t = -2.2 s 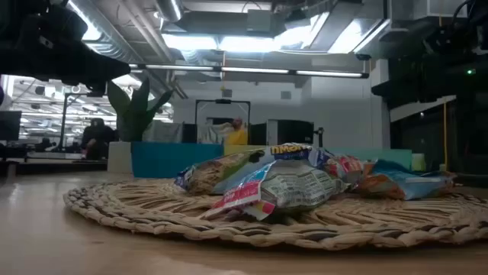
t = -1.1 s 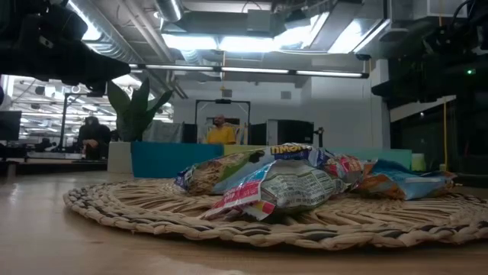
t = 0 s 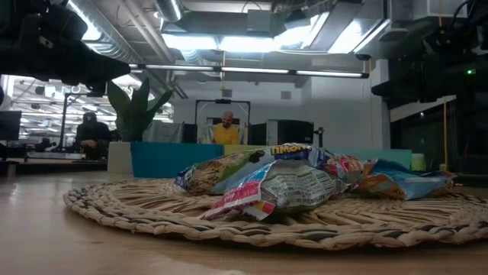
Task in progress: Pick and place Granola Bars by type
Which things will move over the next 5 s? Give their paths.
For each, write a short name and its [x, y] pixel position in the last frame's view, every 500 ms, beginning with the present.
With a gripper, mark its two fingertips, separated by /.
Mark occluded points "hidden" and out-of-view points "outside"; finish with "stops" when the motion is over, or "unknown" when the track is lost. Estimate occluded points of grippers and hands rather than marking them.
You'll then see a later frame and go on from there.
robot's left gripper: [131, 70]/[129, 68] [131, 70]/[129, 68] [131, 70]/[129, 68] [131, 68]/[129, 67] [132, 71]/[130, 69] [135, 72]/[134, 69] [136, 72]/[136, 70] [136, 42]/[135, 39] [134, 41]/[133, 38] [132, 52]/[131, 49] [126, 46]/[124, 42]
robot's right gripper: [371, 94]/[372, 96] [371, 94]/[372, 96] [371, 94]/[372, 96] [371, 94]/[372, 96] [371, 93]/[372, 95] [372, 77]/[371, 83] [381, 32]/[377, 39] outside outside outside/[328, 13] [349, 74]/[315, 98]

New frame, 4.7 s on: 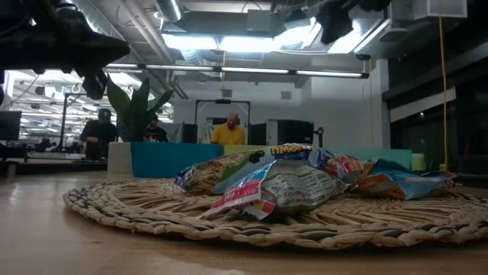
red-ended granola bar: [329, 167] [329, 167] [329, 167] [326, 157] [316, 131] [282, 57] hidden [352, 9] [343, 51] [338, 100] [347, 134]
robot's left gripper: [130, 50]/[129, 47] [125, 47]/[124, 44] [123, 58]/[122, 55] [123, 61]/[121, 57] stops
robot's right gripper: [358, 19]/[321, 51] [350, 114]/[315, 130] [349, 186]/[318, 184] [337, 186]/[321, 184] [314, 151]/[309, 151] [277, 51]/[275, 54] outside [348, 13]/[351, 14] [341, 63]/[343, 63] [337, 115]/[340, 116] [344, 149]/[347, 150]

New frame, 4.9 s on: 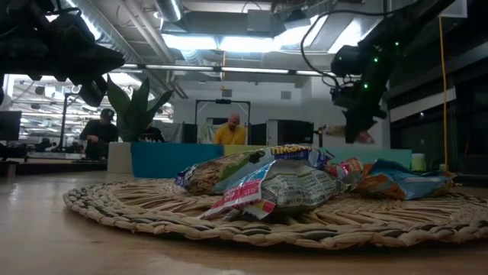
robot's right gripper: [346, 146]/[349, 147] [343, 164]/[346, 165] [338, 170]/[343, 171] [329, 156]/[338, 159] [326, 110]/[333, 115] [321, 90]/[331, 99] [330, 68]/[341, 84] [306, 4]/[301, 37] [319, 77]/[304, 98] [330, 157]/[316, 163] [325, 179]/[314, 180]

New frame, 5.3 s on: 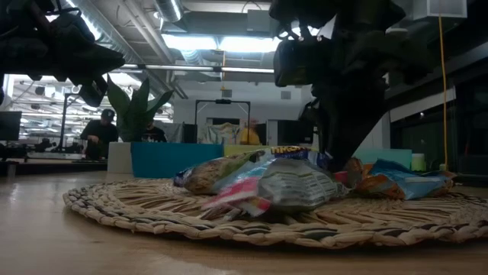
light blue and red granola bar: [309, 178] [305, 171] [267, 118] [280, 92] [292, 67] [321, 130] [334, 165] stops
purple-ended granola bar: [250, 170] [249, 170] [229, 177] stops
robot's right gripper: [325, 179]/[321, 180] [325, 167]/[324, 168] [296, 101]/[296, 101] [285, 58]/[285, 59] [309, 44]/[309, 44] [320, 17]/[320, 17] [332, 15]/[332, 16] [347, 74]/[355, 82] [354, 137]/[365, 146] [359, 165]/[367, 172] [356, 177]/[363, 178]

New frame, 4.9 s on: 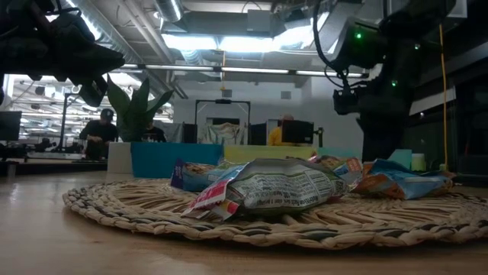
light blue and red granola bar: [335, 168] [335, 168] [332, 163] [326, 135] [323, 83] [319, 31] [326, 49] [333, 67] [338, 89] [335, 129] hidden
robot's right gripper: [358, 178]/[365, 179] [349, 174]/[351, 175] [346, 172]/[346, 172] [326, 141]/[326, 141] [316, 76]/[316, 76] [326, 33]/[326, 34] [347, 57]/[347, 57] [346, 73]/[346, 73] [340, 91]/[340, 91] [337, 131]/[337, 131] [342, 159]/[342, 159]

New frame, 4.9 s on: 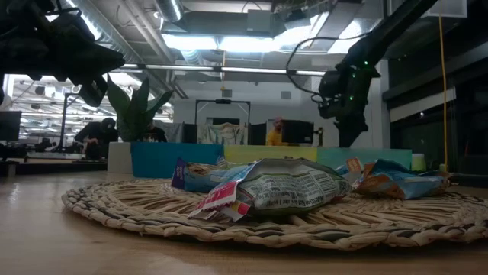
purple-ended granola bar: [229, 177] [229, 177] [229, 177] [229, 177] [229, 177] [229, 177] [229, 177] [229, 177] [229, 177] [226, 177] [212, 177]
pink-ended granola bar with nutrition label: [274, 189] [274, 189] [274, 189] [274, 189] [274, 189] [274, 189] [274, 189] [274, 189] [274, 189] [268, 189] [251, 190]
blue and orange granola bar: [401, 181] [401, 181] [401, 181] [401, 181] [401, 181] [401, 181] [401, 181] [401, 181] [401, 181] [400, 181] [391, 182]
round woven placemat: [288, 210] [288, 210] [288, 210] [288, 210] [288, 210] [288, 210] [288, 210] [288, 210] [288, 210] [286, 211] [270, 215]
robot's right gripper: [341, 156]/[341, 156] [338, 160]/[339, 161] [338, 157]/[341, 159] [331, 119]/[334, 121] [321, 81]/[326, 87] [322, 67]/[330, 75] [325, 107]/[334, 112] [316, 159]/[332, 161] [325, 177]/[354, 176] [327, 191]/[350, 194] [329, 186]/[333, 187]

